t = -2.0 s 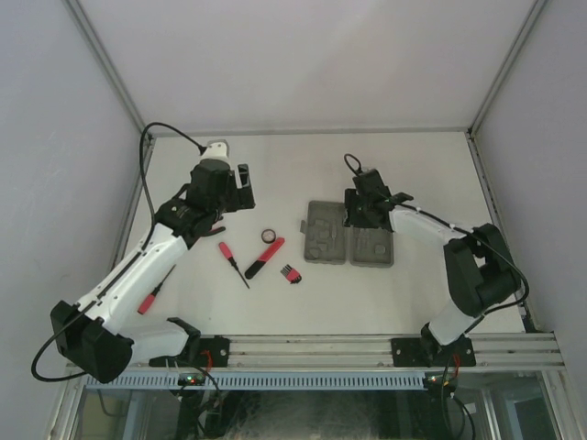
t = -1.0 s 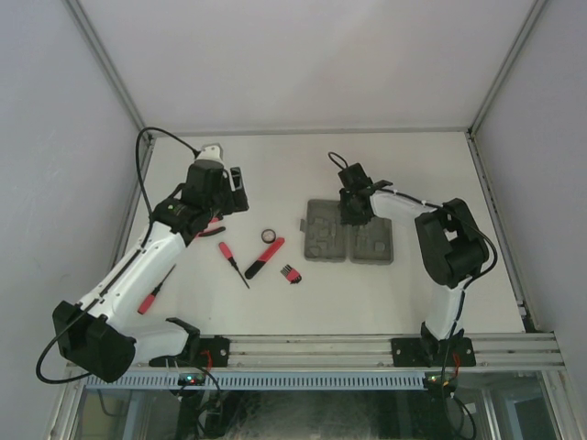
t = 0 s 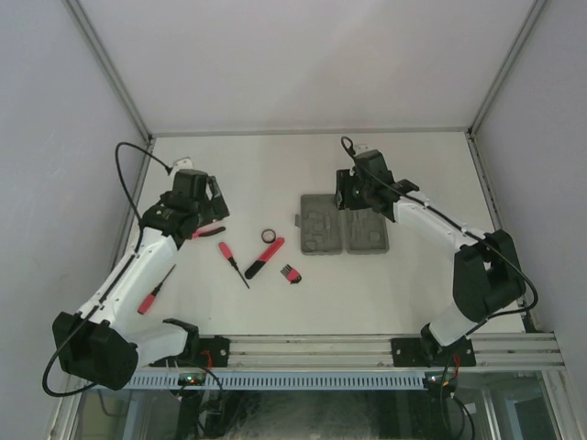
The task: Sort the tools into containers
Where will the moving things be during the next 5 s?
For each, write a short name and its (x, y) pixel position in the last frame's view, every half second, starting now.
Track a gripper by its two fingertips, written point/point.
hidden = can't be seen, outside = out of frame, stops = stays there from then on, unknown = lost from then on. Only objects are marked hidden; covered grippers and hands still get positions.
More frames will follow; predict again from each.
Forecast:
red-handled screwdriver: (232, 261) (232, 261) (232, 261) (232, 261) (232, 261) (232, 261) (232, 258) (223, 250) (233, 229) (253, 212) (267, 207)
left gripper: (228, 214)/(210, 225) (215, 214)/(195, 231) (229, 225)/(198, 247) (236, 234)/(203, 254) (237, 243)/(211, 260) (234, 245)/(217, 255) (232, 242)/(219, 250) (227, 233)/(215, 238) (236, 211)/(227, 217) (258, 192)/(251, 198) (272, 188)/(267, 195)
right gripper: (338, 208)/(359, 209) (343, 224)/(364, 225) (343, 227)/(364, 230) (346, 221)/(368, 226) (347, 220)/(369, 226) (346, 220)/(368, 226) (349, 218)/(371, 226) (354, 210)/(374, 220) (343, 203)/(370, 217) (320, 207)/(352, 221) (297, 212)/(332, 225)

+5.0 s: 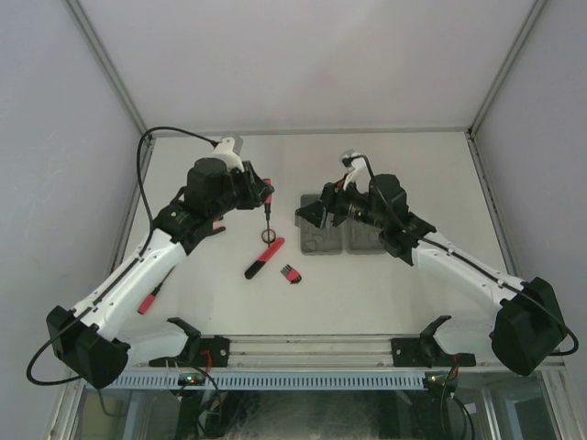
red-handled screwdriver: (268, 207) (282, 206) (286, 203) (290, 200) (306, 191) (324, 185) (323, 201) (322, 217) (315, 231) (311, 232) (313, 225)
left gripper: (273, 188)/(268, 194) (289, 188)/(283, 194) (291, 185)/(286, 191) (293, 184)/(285, 192) (292, 185)/(276, 202) (283, 189)/(267, 208) (289, 201)/(272, 216) (295, 213)/(277, 225) (300, 223)/(282, 233) (308, 232)/(290, 239) (308, 236)/(300, 241)
right gripper: (295, 213)/(330, 225) (281, 219)/(305, 229) (280, 217)/(294, 221) (282, 214)/(291, 216) (299, 204)/(306, 205) (319, 197)/(326, 197) (322, 205)/(328, 207) (326, 214)/(330, 217) (322, 224)/(326, 228) (317, 223)/(322, 228) (318, 218)/(322, 224)

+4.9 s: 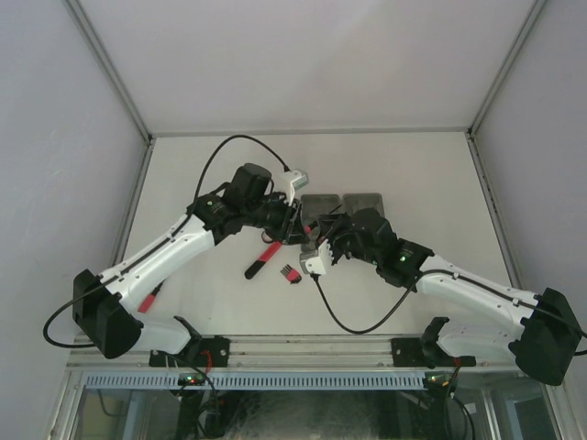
red-handled screwdriver: (313, 225) (313, 225) (302, 210) (291, 192) (281, 179) (278, 171) (271, 167) (274, 168) (284, 172) (291, 177) (294, 178)
left gripper: (308, 236)/(300, 241) (307, 236)/(300, 240) (300, 223)/(293, 225) (290, 209)/(283, 210) (282, 199)/(275, 199) (281, 192)/(273, 190) (276, 186)/(267, 185) (278, 188)/(270, 187) (287, 192)/(279, 191) (294, 195)/(286, 193) (296, 197)/(287, 194)
right gripper: (318, 218)/(322, 223) (317, 214)/(320, 232) (329, 206)/(323, 231) (349, 189)/(333, 215) (347, 179)/(348, 201) (333, 181)/(350, 198) (312, 177)/(333, 194) (299, 172)/(322, 189) (293, 167)/(315, 184) (283, 169)/(303, 181) (283, 171)/(299, 180)

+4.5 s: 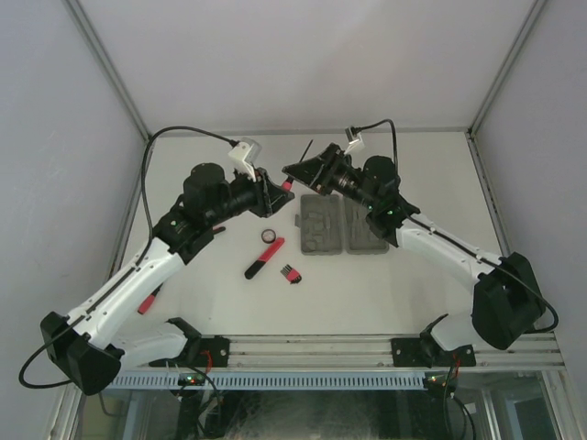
red-handled screwdriver: (292, 177) (294, 178) (296, 179) (314, 184) (342, 192) (362, 201) (370, 208) (372, 214) (377, 220) (381, 220) (384, 218)
left gripper: (294, 195)/(286, 193) (296, 197)/(287, 194) (298, 199)/(288, 195) (291, 202)/(278, 201) (279, 208)/(263, 213) (268, 209)/(248, 217) (261, 206)/(240, 212) (271, 200)/(250, 206) (290, 201)/(268, 206) (299, 211)/(282, 214) (301, 220)/(292, 222)
right gripper: (283, 170)/(302, 181) (283, 171)/(299, 180) (283, 173)/(297, 180) (304, 177)/(315, 184) (334, 184)/(343, 190) (354, 194)/(363, 199) (365, 202)/(373, 206) (368, 209)/(375, 212) (373, 215)/(380, 217) (376, 214)/(384, 217) (379, 213)/(386, 215)

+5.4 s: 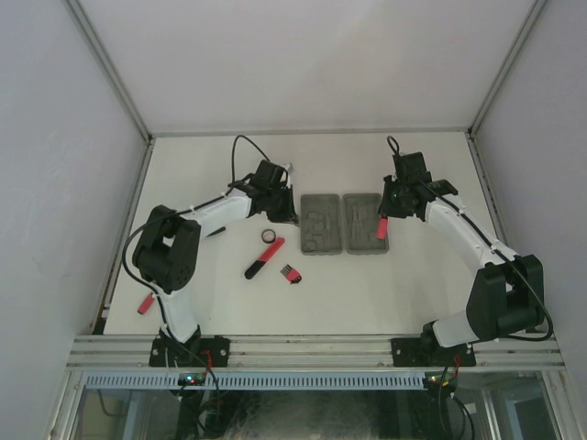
red-handled screwdriver: (384, 219) (382, 221) (380, 223) (379, 223) (378, 223) (376, 225) (364, 230) (357, 236) stops
open grey tool case: (344, 224) (344, 224) (344, 224) (344, 224) (343, 225) (341, 227) (338, 234) stops
left gripper: (298, 221)/(294, 223) (297, 224)/(291, 226) (300, 222)/(289, 224) (303, 219)/(293, 221) (301, 221)/(294, 222) (298, 223)/(294, 225) (292, 232)/(288, 235) stops
right gripper: (379, 214)/(386, 215) (376, 216)/(383, 218) (373, 217)/(382, 219) (373, 217)/(382, 219) (373, 218)/(381, 220) (371, 219)/(379, 221) (359, 227)/(367, 228) (352, 233)/(360, 233) (349, 235)/(360, 234) (349, 225)/(366, 228) (357, 208)/(379, 216)

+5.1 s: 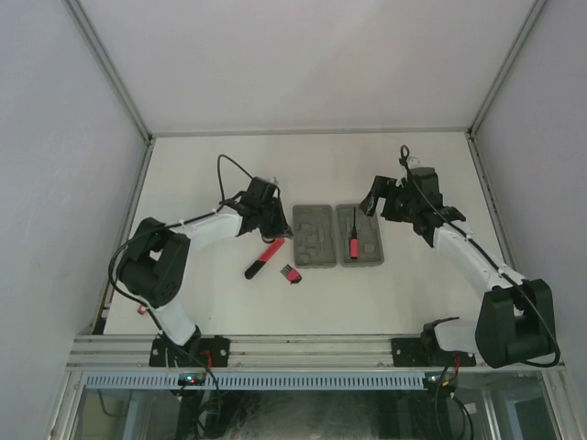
right gripper: (360, 208)/(383, 218) (360, 217)/(377, 223) (351, 225)/(360, 227) (350, 234)/(357, 234) (351, 236)/(358, 235) (351, 229)/(358, 229) (351, 235)/(358, 234) (351, 239)/(358, 238) (350, 239)/(356, 238) stops

